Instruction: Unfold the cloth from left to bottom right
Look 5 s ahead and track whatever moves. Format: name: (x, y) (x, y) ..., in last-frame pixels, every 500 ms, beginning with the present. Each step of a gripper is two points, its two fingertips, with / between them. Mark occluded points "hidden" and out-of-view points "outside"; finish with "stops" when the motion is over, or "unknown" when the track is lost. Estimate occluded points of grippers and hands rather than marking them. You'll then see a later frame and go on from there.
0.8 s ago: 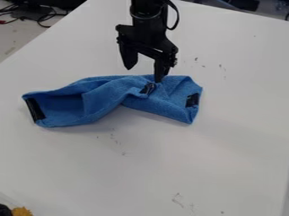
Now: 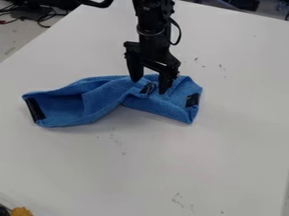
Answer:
blue cloth with black tape: (113, 100) (113, 100) (113, 100) (113, 100) (113, 100) (113, 100) (116, 97) (117, 98) (120, 110) (124, 122) (126, 125)
black robot gripper: (135, 82)/(162, 94) (139, 83)/(160, 93) (145, 91)/(150, 93) (139, 88)/(157, 94) (139, 88)/(157, 95) (144, 94)/(148, 96) (145, 78)/(149, 79) (146, 76)/(150, 77) (147, 111)/(151, 112) (147, 148)/(152, 149) (145, 162)/(150, 163)

